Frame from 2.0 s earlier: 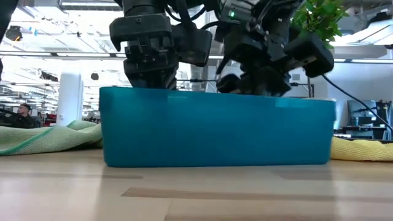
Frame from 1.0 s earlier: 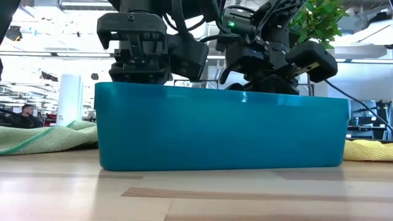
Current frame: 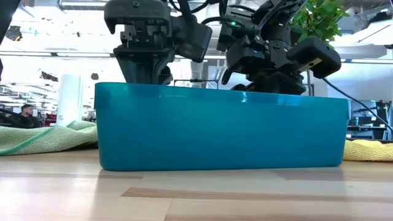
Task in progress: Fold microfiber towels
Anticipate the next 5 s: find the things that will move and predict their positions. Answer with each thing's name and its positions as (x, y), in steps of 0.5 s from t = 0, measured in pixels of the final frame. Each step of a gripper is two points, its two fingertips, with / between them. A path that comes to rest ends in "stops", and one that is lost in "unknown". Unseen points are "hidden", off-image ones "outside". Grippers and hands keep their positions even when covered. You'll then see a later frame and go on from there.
teal plastic bin: (220, 128) (220, 128) (220, 128) (227, 112) (232, 107) (233, 120) (233, 127) (228, 127) (210, 129) (206, 130) (206, 130)
robot's left gripper: (152, 123)/(149, 119) (148, 111)/(146, 108) (147, 70)/(147, 65) (145, 71)/(145, 65) (145, 71)/(145, 66) (134, 76)/(136, 73) (150, 96)/(154, 92) (146, 117)/(149, 116) (151, 117)/(154, 121) (157, 109)/(160, 114) (137, 80)/(142, 82)
robot's right gripper: (275, 130)/(266, 133) (278, 120)/(256, 127) (242, 124)/(223, 125) (233, 146)/(217, 144) (235, 130)/(220, 130) (243, 102)/(228, 102) (258, 118)/(245, 118) (252, 136)/(240, 134) (245, 136)/(235, 133) (240, 131)/(233, 127) (246, 92)/(239, 90)

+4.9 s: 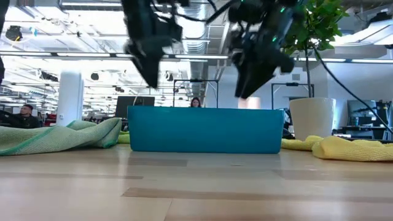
yellow microfiber towel: (345, 149) (345, 149) (345, 149) (345, 149) (345, 149) (345, 149) (339, 144) (331, 138) (328, 133) stops
robot's left gripper: (149, 86)/(153, 88) (100, 66)/(106, 66) (94, 55)/(99, 55) (94, 57)/(99, 56) (93, 57)/(98, 55) (94, 56)/(99, 53) (97, 56)/(100, 53) (135, 37)/(139, 27) (212, 48)/(215, 41) (272, 86)/(279, 82) (291, 95)/(299, 93)
robot's right gripper: (242, 100)/(236, 98) (281, 71)/(267, 72) (330, 92)/(315, 97) (361, 127)/(342, 129) (345, 139)/(328, 136) (343, 139)/(329, 137) (326, 133)/(324, 133) (304, 94)/(304, 95) (305, 86)/(305, 86) (311, 84)/(310, 84) (311, 84)/(311, 85)

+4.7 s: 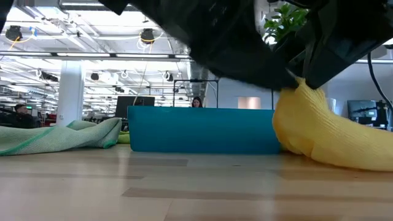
yellow microfiber towel: (329, 133) (330, 129) (331, 125) (330, 120) (328, 115) (330, 108) (331, 102) (333, 95) (331, 90) stops
robot's left gripper: (287, 90)/(295, 88) (300, 89)/(304, 87) (303, 86)/(303, 86) (293, 75)/(293, 75) (289, 58)/(289, 58) (286, 61)/(286, 61) (290, 57)/(290, 57) (296, 19)/(296, 19) outside outside outside
robot's right gripper: (312, 84)/(311, 85) (311, 84)/(310, 84) (322, 81)/(318, 84) outside/(368, 103) outside/(383, 115) outside/(389, 108) outside/(365, 115) outside/(386, 123) outside outside outside

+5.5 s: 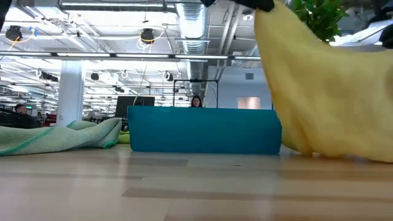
yellow microfiber towel: (330, 92) (333, 77) (326, 73) (317, 73) (319, 74) (316, 68) (317, 74) (317, 77) (328, 73) (335, 76) (333, 89)
robot's left gripper: (271, 8)/(271, 8) outside (261, 6)/(261, 6) (263, 11)/(263, 11) (254, 11)/(254, 11) outside (265, 2)/(265, 2) (280, 2)/(280, 2) outside outside outside
robot's right gripper: outside outside outside (366, 0)/(365, 1) (360, 4)/(360, 4) (354, 5)/(354, 6) (344, 9)/(344, 9) (338, 22)/(338, 22) outside outside outside

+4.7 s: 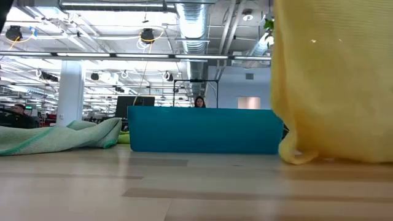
yellow microfiber towel: (336, 79) (331, 96) (325, 114) (321, 127) (322, 135) (321, 147) (319, 158) stops
robot's left gripper: outside outside (232, 48)/(232, 48) (261, 92)/(261, 92) (259, 100)/(259, 100) (258, 100)/(260, 100) (254, 104)/(265, 98) (262, 79)/(261, 78) (252, 82)/(250, 80) (256, 109)/(255, 115) (280, 124)/(282, 136)

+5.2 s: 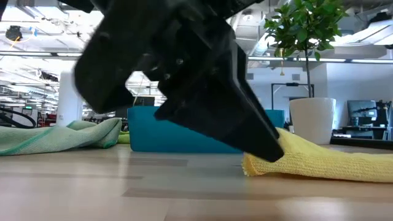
yellow microfiber towel: (319, 158) (318, 158) (316, 158) (315, 154) (334, 132) (354, 110) (359, 107) (365, 129) (364, 144) (363, 147) (363, 149)
robot's left gripper: (277, 135)/(280, 150) (274, 154)/(276, 174) (259, 160)/(260, 167) (263, 143)/(263, 143) (308, 90)/(308, 90) (361, 49)/(361, 49) (368, 40)/(368, 40) outside outside outside outside

